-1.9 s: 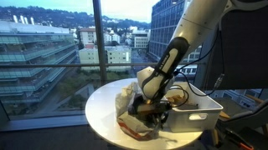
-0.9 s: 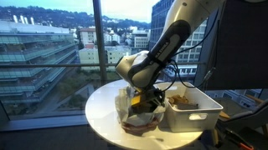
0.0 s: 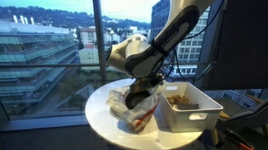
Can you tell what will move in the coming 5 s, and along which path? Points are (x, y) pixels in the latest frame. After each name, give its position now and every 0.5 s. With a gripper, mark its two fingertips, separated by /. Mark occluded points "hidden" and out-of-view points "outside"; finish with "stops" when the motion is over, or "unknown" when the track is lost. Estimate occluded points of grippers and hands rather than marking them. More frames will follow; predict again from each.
white plastic bag with red print: (134, 108) (141, 108) (148, 107) stops
black bowl: (138, 100) (142, 100) (147, 101) stops
gripper: (162, 83)/(162, 83) (174, 79)/(167, 82) (175, 77)/(163, 81) (182, 73)/(168, 75) (190, 83)/(177, 81) (192, 94)/(180, 90) (192, 98)/(180, 94) (193, 99)/(184, 95) (189, 103)/(181, 98) (189, 106)/(181, 100) (188, 108)/(181, 103)

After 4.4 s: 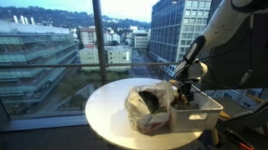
dark grey oblong object: (187, 107) (186, 107) (185, 106) (185, 106) (188, 102) (187, 86) (178, 80) (164, 85) (157, 93) (154, 99) hidden
gripper: (189, 105)/(181, 100) (188, 108)/(181, 102) (186, 108)/(182, 104) (186, 108)/(184, 106) (188, 103)/(186, 102) (193, 87)/(190, 86) (183, 80)/(180, 79) (168, 84)/(164, 83) (161, 91)/(157, 90) (158, 96)/(153, 96) (161, 93)/(147, 92)

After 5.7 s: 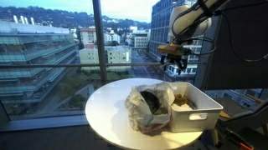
gripper: (179, 74)/(165, 71) (190, 83)/(178, 80) (184, 92)/(173, 88) (183, 98)/(173, 95) (184, 105)/(174, 103) (181, 107)/(175, 106) (182, 107)/(181, 106) (185, 104)/(183, 104) (187, 102)/(181, 101) (186, 101)/(176, 99) (186, 104)/(175, 101)

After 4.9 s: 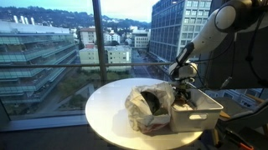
brown plush toy: (179, 100) (180, 101) (180, 101) (181, 100) (182, 94) (183, 86) (181, 76) (173, 73) (159, 75) (150, 80) (150, 86)
gripper: (186, 104)/(175, 101) (183, 106)/(174, 104) (179, 105)/(177, 104) (181, 104)/(180, 104) (185, 98)/(183, 98) (187, 88)/(186, 87) (187, 77)/(185, 77) (179, 75)/(177, 74) (166, 78)/(164, 77) (157, 84)/(155, 83) (155, 94)/(153, 93)

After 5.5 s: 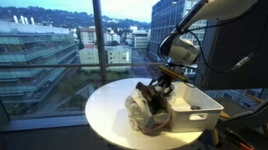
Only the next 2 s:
brown plush toy: (150, 93) (152, 100) stops
gripper: (157, 99)/(155, 98) (162, 102)/(152, 97) (169, 93)/(157, 86) (178, 86)/(164, 81) (180, 85)/(167, 80)

